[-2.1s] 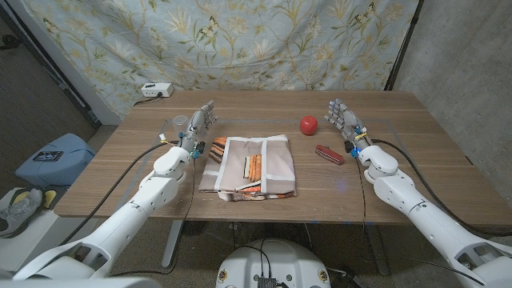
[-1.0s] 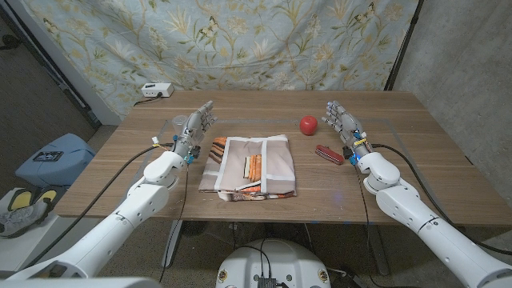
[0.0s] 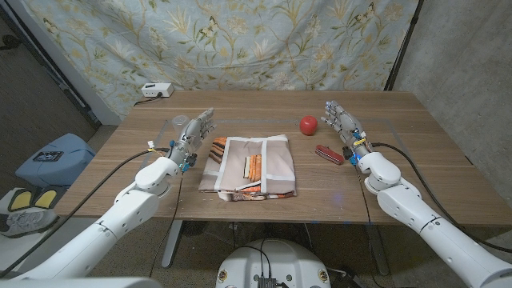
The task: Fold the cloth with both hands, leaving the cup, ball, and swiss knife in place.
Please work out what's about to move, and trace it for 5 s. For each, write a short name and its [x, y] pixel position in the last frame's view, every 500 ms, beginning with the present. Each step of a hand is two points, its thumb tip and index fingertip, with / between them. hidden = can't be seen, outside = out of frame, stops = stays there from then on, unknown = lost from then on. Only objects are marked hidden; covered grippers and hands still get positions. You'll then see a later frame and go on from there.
left robot hand: [206, 119]/[213, 109] [207, 127]/[214, 116] [208, 134]/[214, 123] [208, 142]/[215, 128] [208, 152]/[217, 137] [210, 159]/[220, 147] [215, 161]/[220, 154] [215, 169]/[217, 160] [212, 180]/[214, 166] [211, 187]/[213, 171] [212, 188]/[212, 174]

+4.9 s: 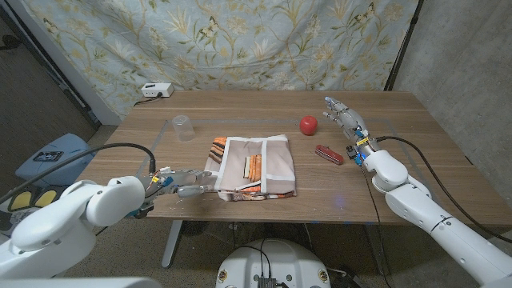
left robot hand: [212, 188]/[212, 174] [211, 190]/[210, 177] [212, 192]/[211, 180] [214, 192]/[213, 182] stops
right robot hand: [324, 114]/[326, 98] [324, 113]/[325, 98] [319, 111]/[317, 96] [316, 114]/[310, 102] [306, 114]/[302, 110] [299, 114]/[294, 114] [292, 115]/[286, 117] [289, 118]/[283, 122] [289, 123]/[284, 127] [289, 128]/[284, 132] [288, 133]/[283, 136]

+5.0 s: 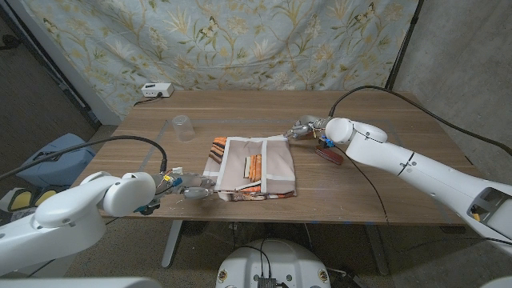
right robot hand: [288, 133]/[283, 136] [283, 137]/[280, 138] [279, 138]/[276, 139] [278, 138]/[276, 138] [276, 138]/[276, 137] [275, 138]/[276, 136] [273, 137]/[274, 133] [271, 136]/[272, 131] [268, 134]/[269, 128] [264, 133]/[265, 127] [259, 132]/[259, 126]

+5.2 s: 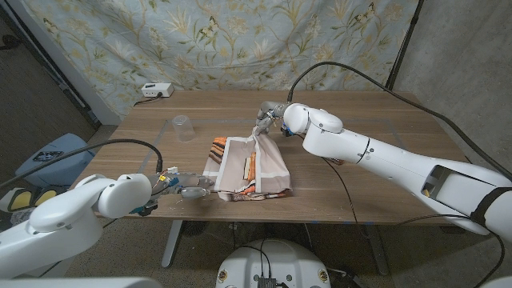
beige and orange patterned cloth: [246, 167] [243, 167] [241, 167] [238, 167] [235, 167] [233, 167] [232, 167] stops
right robot hand: [256, 132]/[257, 126] [250, 131]/[251, 124] [244, 129]/[244, 123] [238, 128]/[238, 122] [233, 129]/[232, 122] [227, 130]/[226, 123] [225, 129]/[223, 122] [222, 127]/[221, 121] [219, 126]/[218, 120] [216, 125]/[214, 120] [211, 129]/[209, 123]

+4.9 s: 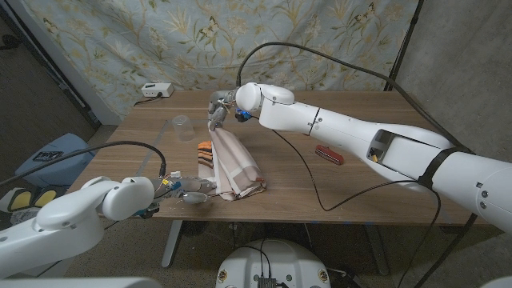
right robot hand: [212, 128]/[210, 122] [207, 132]/[206, 126] [204, 135]/[202, 129] [200, 138]/[199, 132] [197, 141]/[195, 135] [194, 142]/[194, 138] [192, 144]/[192, 140] [194, 146]/[194, 143] [192, 152]/[196, 146] [189, 151]/[196, 146] [185, 147]/[194, 144]

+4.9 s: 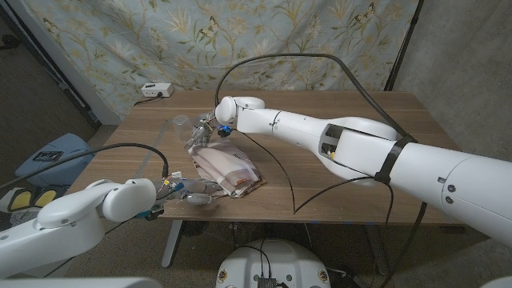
beige and orange patterned cloth: [226, 169] [226, 168] [226, 168] [226, 169] [226, 169] [226, 169] [226, 169] [226, 168] [223, 169] [217, 172] [217, 173]
left robot hand: [216, 198]/[222, 187] [217, 198]/[222, 187] [217, 196]/[222, 185] [218, 194]/[222, 181] [222, 190]/[226, 175] [225, 187]/[230, 172] [229, 190]/[231, 177] [230, 190]/[231, 178] [226, 192]/[227, 179] [223, 194]/[222, 182] [222, 194]/[222, 183]
right robot hand: [186, 148]/[194, 144] [181, 145]/[192, 142] [184, 143]/[193, 141] [187, 142]/[195, 138] [190, 140]/[197, 134] [195, 135]/[201, 130] [201, 130]/[206, 126] [208, 125]/[213, 121] [216, 123]/[222, 119] [221, 122]/[226, 118] [226, 122]/[231, 118]

